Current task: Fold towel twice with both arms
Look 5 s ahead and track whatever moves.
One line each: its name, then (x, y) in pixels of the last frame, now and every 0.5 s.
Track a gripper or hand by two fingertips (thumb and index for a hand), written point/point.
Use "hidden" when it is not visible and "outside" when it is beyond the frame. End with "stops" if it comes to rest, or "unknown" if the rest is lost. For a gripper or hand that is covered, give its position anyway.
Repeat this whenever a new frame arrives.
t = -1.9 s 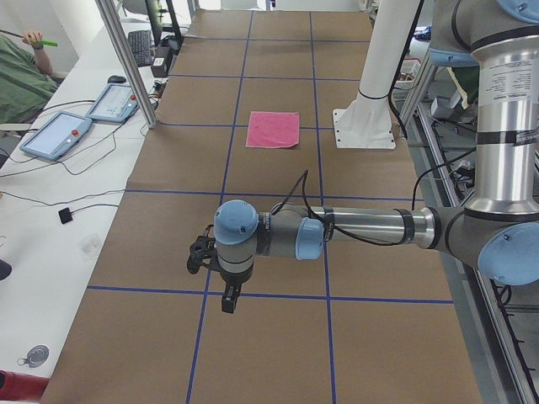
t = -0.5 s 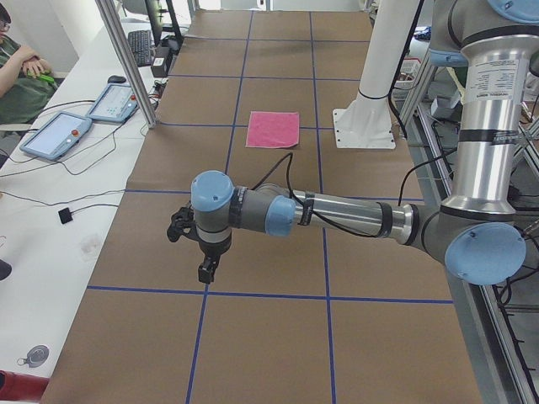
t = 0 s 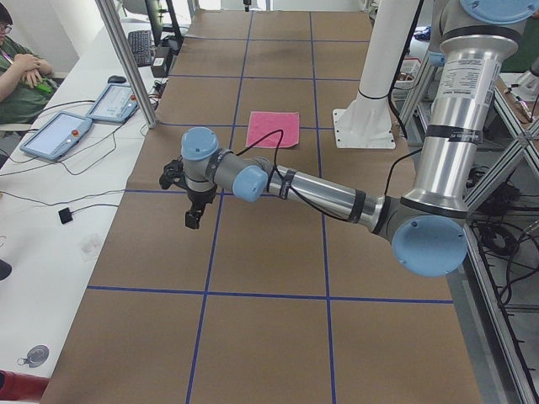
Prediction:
hand on the left: (35, 59)/(40, 65) (34, 61)/(40, 67) (34, 62)/(40, 69) (38, 63)/(44, 70) (41, 63)/(47, 70) (45, 63)/(51, 71) (45, 64)/(51, 71) (46, 64)/(52, 72) (47, 66)/(54, 73) (55, 78)/(64, 80) (53, 82)/(60, 86)
robot's left gripper: (196, 223)/(208, 200) (218, 175)/(221, 154) (243, 154)/(238, 135) (270, 144)/(264, 126) (287, 146)/(280, 129) (295, 147)/(289, 131) (293, 146)/(291, 139) (292, 146)/(291, 143) (292, 144)/(292, 144) stops
robot's right gripper: (248, 13)/(250, 7) (247, 25)/(250, 21) (248, 48)/(254, 45) (260, 66)/(266, 64) (267, 76)/(273, 74) (272, 85)/(277, 82) (274, 86)/(279, 83) (275, 86)/(280, 84) (281, 91)/(286, 88) (290, 100)/(294, 96) (292, 106)/(296, 101)

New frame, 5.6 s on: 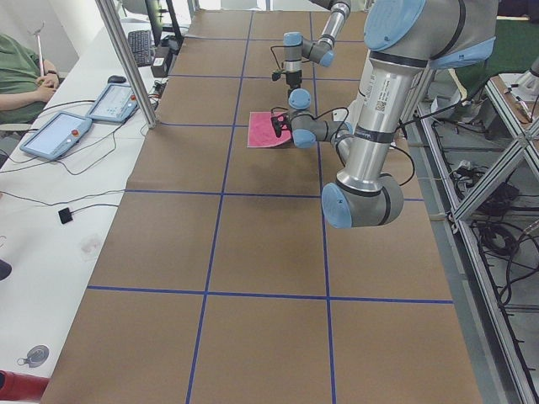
pink and grey towel: (274, 129) (274, 129) (274, 129) (274, 129) (274, 129) (273, 128) (272, 128) (265, 128) (262, 129) (259, 130) (256, 131)
hand on the right: (47, 77)/(42, 82) (49, 76)/(44, 81) (50, 72)/(45, 77) (37, 51)/(31, 55) (27, 33)/(20, 35) (25, 23)/(19, 22) (23, 13)/(18, 9) (21, 10)/(16, 6) stops
hand on the left: (50, 88)/(56, 92) (51, 86)/(57, 87) (52, 85)/(57, 83) (48, 85)/(54, 85) (46, 86)/(52, 88) (46, 94)/(52, 95) (47, 101)/(53, 101) (47, 101)/(53, 101) outside outside outside
robot's left gripper: (293, 139)/(293, 139) (293, 140)/(293, 139) (293, 139)/(293, 139) (292, 140)/(292, 139) (292, 141)/(292, 140) (292, 141)/(292, 141) (290, 136)/(289, 135) (276, 136)/(276, 136) (260, 138)/(260, 138) (253, 142)/(253, 142) (251, 143)/(251, 142)
robot's right gripper: (292, 111)/(296, 106) (292, 113)/(296, 109) (293, 114)/(296, 110) (293, 115)/(296, 111) (295, 113)/(295, 113) (294, 112)/(294, 112) (290, 107)/(290, 107) (280, 104)/(280, 104) (268, 108)/(268, 108) (259, 107)/(259, 107) (256, 108)/(256, 108)

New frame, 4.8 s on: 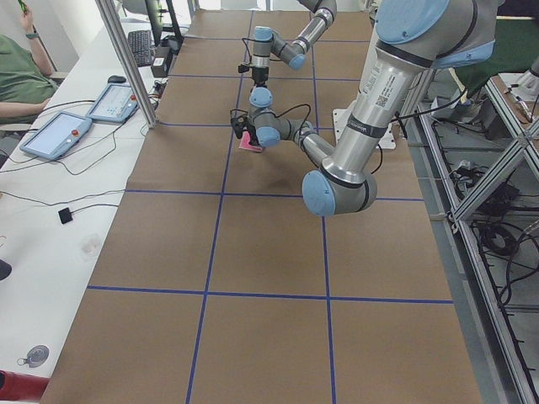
robot's left gripper: (252, 142)/(252, 142) (251, 145)/(251, 144) (249, 147)/(249, 147) (249, 146)/(247, 144) (252, 150)/(244, 134) (250, 147)/(243, 131) (249, 144)/(242, 129) (247, 142)/(240, 127) (246, 142)/(239, 127) (238, 145)/(231, 130) (228, 141)/(220, 125)
robot's right gripper: (257, 107)/(257, 107) (256, 108)/(256, 108) (255, 108)/(255, 108) (255, 108)/(255, 108) (250, 106)/(254, 104) (244, 99)/(253, 96) (239, 91)/(248, 89) (237, 88)/(246, 86) stops

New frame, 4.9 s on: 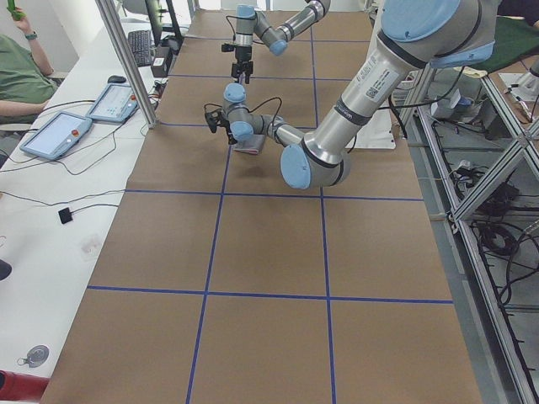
pink and grey towel: (252, 134) (252, 134) (252, 134) (252, 134) (252, 134) (252, 134) (252, 134) (252, 134) (252, 133) (253, 133) (265, 133)
hand on the right: (20, 13)/(13, 11) (19, 17)/(11, 14) (19, 21)/(10, 20) (19, 24)/(11, 24) (19, 22)/(11, 23) (19, 21)/(10, 21) (19, 20)/(10, 21) (19, 24)/(10, 23) (16, 22)/(8, 21) (14, 19)/(6, 18) (14, 20)/(7, 17)
robot's left gripper: (229, 143)/(222, 127) (219, 138)/(211, 121) (207, 137)/(200, 120) (206, 139)/(199, 121) (206, 139)/(199, 122) (206, 140)/(199, 123) (206, 141)/(199, 124) (206, 142)/(199, 124) (206, 143)/(199, 125) stops
robot's right gripper: (236, 86)/(246, 84) (241, 89)/(250, 86) (250, 101)/(260, 97) (258, 111)/(267, 106) (263, 118)/(272, 111) (265, 118)/(269, 115) (265, 118)/(269, 116) (266, 118)/(268, 117) (265, 116)/(265, 116) (270, 114)/(270, 114) (286, 116)/(286, 116)

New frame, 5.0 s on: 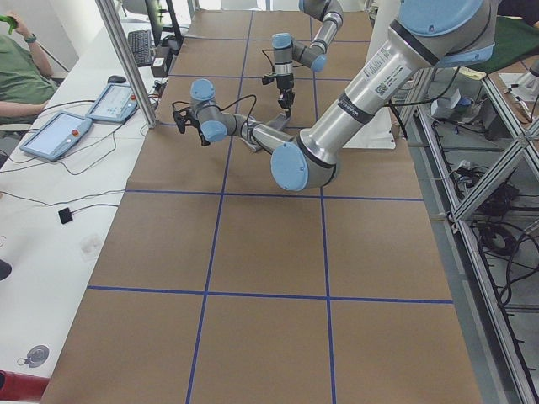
pink and grey towel: (265, 133) (279, 138) (282, 140) stops
hand on the right: (14, 20)/(7, 17) (20, 27)/(11, 26) (21, 25)/(13, 24) (22, 23)/(14, 21) (29, 22)/(21, 21) (35, 22)/(28, 21) (32, 19)/(28, 14) (27, 22)/(21, 18) (23, 23)/(14, 21) (21, 20)/(14, 16) (20, 18)/(14, 14)
robot's left gripper: (203, 145)/(196, 127) (201, 147)/(194, 130) (201, 149)/(194, 131) (201, 150)/(194, 132) (207, 151)/(200, 134) (229, 150)/(220, 133) (270, 136)/(259, 120) (301, 143)/(290, 128) (313, 150)/(303, 135) (315, 153)/(306, 140) (313, 153)/(307, 143)
robot's right gripper: (288, 117)/(288, 117) (301, 125)/(302, 125) (300, 134)/(301, 134) (299, 133)/(301, 132) (283, 107)/(292, 104) (258, 74)/(267, 73) (250, 66)/(256, 62) (248, 64)/(252, 59) stops

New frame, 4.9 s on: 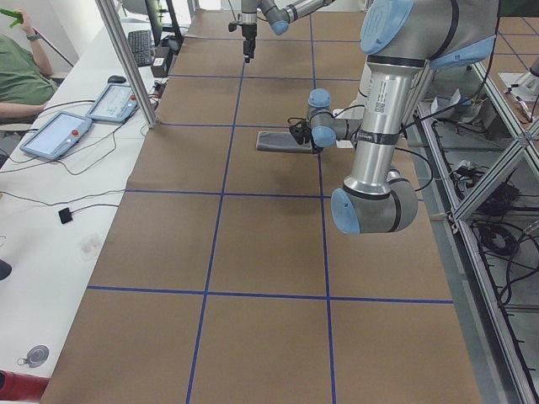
pink and grey towel: (284, 141) (284, 141) (284, 141) (284, 141) (283, 141) (282, 140) (277, 139) (271, 139) (266, 139) (263, 141) (260, 142)
robot's left gripper: (313, 153)/(307, 143) (313, 153)/(307, 144) (313, 152)/(307, 144) (312, 151)/(307, 145) (310, 145)/(309, 145) (307, 136)/(307, 136) (291, 131)/(291, 130) (271, 127)/(270, 127) (261, 128)/(260, 127) (255, 131)/(255, 131) (251, 137)/(251, 136)

